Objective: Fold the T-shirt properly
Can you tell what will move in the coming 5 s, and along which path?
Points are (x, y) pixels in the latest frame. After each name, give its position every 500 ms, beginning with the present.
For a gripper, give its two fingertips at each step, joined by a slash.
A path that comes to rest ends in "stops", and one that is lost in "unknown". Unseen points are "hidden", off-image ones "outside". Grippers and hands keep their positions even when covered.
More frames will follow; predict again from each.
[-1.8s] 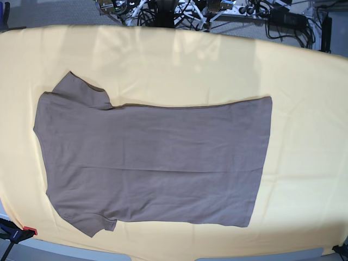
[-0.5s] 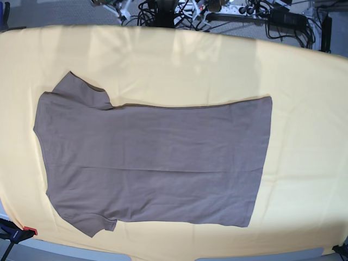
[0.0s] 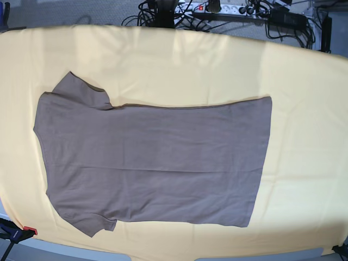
robot's left gripper: outside outside (251, 50)/(250, 50) (259, 93)/(259, 92) (266, 120)/(262, 105) (253, 123)/(253, 118) (256, 117)/(255, 107) (261, 126)/(261, 126) (265, 112)/(265, 112) (262, 112)/(262, 91) (257, 112)/(256, 99)
robot's right gripper: outside outside (58, 30)/(58, 31) (75, 77)/(74, 78) (82, 72)/(69, 84) (78, 75)/(64, 90) (85, 80)/(71, 95) (73, 96)/(72, 97) (67, 78)/(67, 79) (68, 74)/(67, 76) (70, 75)/(69, 76)

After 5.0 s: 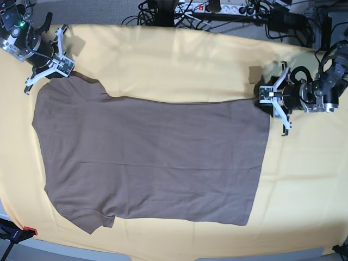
grey T-shirt: (147, 156) (145, 158) (145, 139) (144, 120) (144, 107) (144, 112) (144, 117) (144, 121) stops
robot's left gripper: (257, 110)/(257, 104) (259, 130)/(259, 128) (267, 116)/(267, 114) (266, 66)/(266, 65) (267, 45)/(267, 44) (250, 74)/(251, 72) (257, 102)/(257, 100) (255, 107)/(255, 106) (258, 111)/(258, 109) (261, 119)/(260, 98) (265, 97)/(267, 75)
robot's right gripper: (70, 75)/(69, 77) (68, 78)/(67, 79) (64, 59)/(63, 60) (54, 33)/(54, 34) (53, 30)/(53, 31) (54, 61)/(53, 63) (46, 78)/(45, 79) (50, 89)/(49, 90) (56, 89)/(55, 90) (64, 93)/(50, 109) (60, 62)/(49, 81)

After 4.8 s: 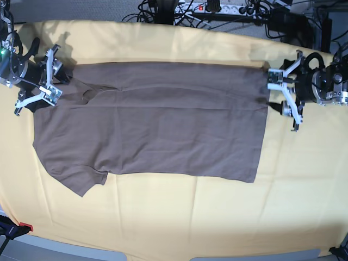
grey T-shirt: (144, 121) (144, 121) (144, 121) (144, 121) (144, 121) (144, 123) (144, 122) (144, 122) (144, 121) (145, 103) (146, 94)
robot's left gripper: (266, 107)/(267, 86) (263, 96)/(265, 75) (261, 91)/(264, 69) (258, 88)/(260, 68) (257, 88)/(259, 72) (259, 90)/(259, 88) (259, 97)/(259, 94) (256, 97)/(256, 96) (265, 86)/(265, 85) (270, 60)/(270, 59) (269, 56)/(272, 43)
robot's right gripper: (67, 82)/(55, 100) (52, 62)/(41, 79) (41, 75)/(40, 76) (41, 74)/(39, 76) (41, 74)/(39, 76) (41, 72)/(40, 73) (44, 75)/(43, 76) (44, 75)/(43, 76) (40, 68)/(39, 69) (37, 41)/(37, 43) (38, 37)/(35, 45)

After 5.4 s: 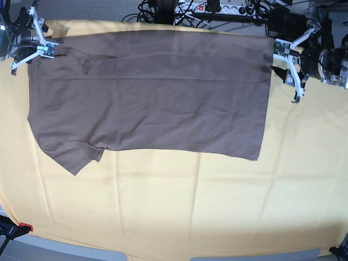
grey T-shirt: (146, 94) (146, 94) (146, 94) (146, 94) (146, 94) (146, 94) (146, 94) (146, 94) (146, 94) (146, 96) (148, 109)
robot's left gripper: (269, 72)/(273, 53) (270, 82)/(273, 62) (265, 96)/(263, 76) (280, 158)/(271, 147) (256, 160)/(246, 156) (247, 155)/(239, 152) (245, 154)/(244, 154) (245, 153)/(244, 153) (244, 154)/(243, 154) (244, 154)/(243, 154) (248, 173)/(248, 172)
robot's right gripper: (45, 26)/(39, 42) (42, 30)/(33, 52) (30, 70)/(16, 92) (22, 72)/(8, 91) (21, 83)/(6, 102) (24, 86)/(9, 105) (21, 134)/(1, 142) (33, 159)/(19, 157) (54, 156)/(43, 151) (49, 156)/(48, 156) (44, 169)/(43, 168)

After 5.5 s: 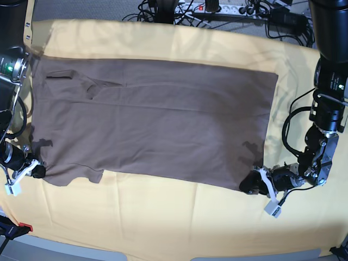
grey T-shirt: (151, 121) (150, 116) (150, 111) (150, 108) (150, 105) (150, 103) (150, 100) (150, 98) stops
robot's left gripper: (245, 193)/(244, 193) (241, 182)/(241, 182) (245, 168)/(245, 168) (258, 160)/(257, 160) (255, 156)/(255, 156) (254, 154)/(254, 153) (247, 131)/(247, 131) (256, 128)/(256, 127) (254, 118)/(254, 117) (258, 119)/(250, 110) (255, 109)/(247, 101)
robot's right gripper: (44, 178)/(43, 178) (55, 167)/(54, 167) (48, 147)/(47, 148) (44, 143)/(43, 143) (36, 141)/(35, 142) (36, 136)/(35, 137) (37, 133)/(36, 134) (39, 121)/(38, 122) (38, 118)/(37, 119) (48, 120)/(36, 127) (64, 126)/(50, 133)

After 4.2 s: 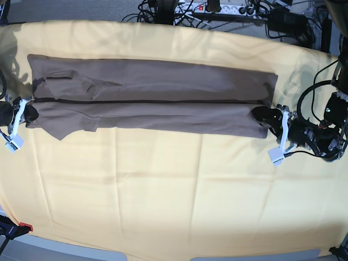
robot's left gripper: (255, 119)/(253, 116) (257, 113)/(249, 104) (255, 109)/(247, 101) (255, 109)/(247, 101) (255, 110)/(247, 101) (254, 109)/(247, 101) (261, 124)/(253, 115) (295, 169)/(286, 163) (311, 171)/(302, 165) (302, 132)/(291, 128) (268, 109)/(261, 107)
robot's right gripper: (39, 118)/(37, 119) (48, 128)/(34, 135) (63, 127)/(53, 132) (63, 137)/(62, 137) (69, 108)/(68, 109) (65, 88)/(64, 89) (57, 83)/(57, 84) (58, 71)/(49, 83) (55, 111)/(54, 112) (64, 95)/(63, 95) (64, 95)/(63, 95)

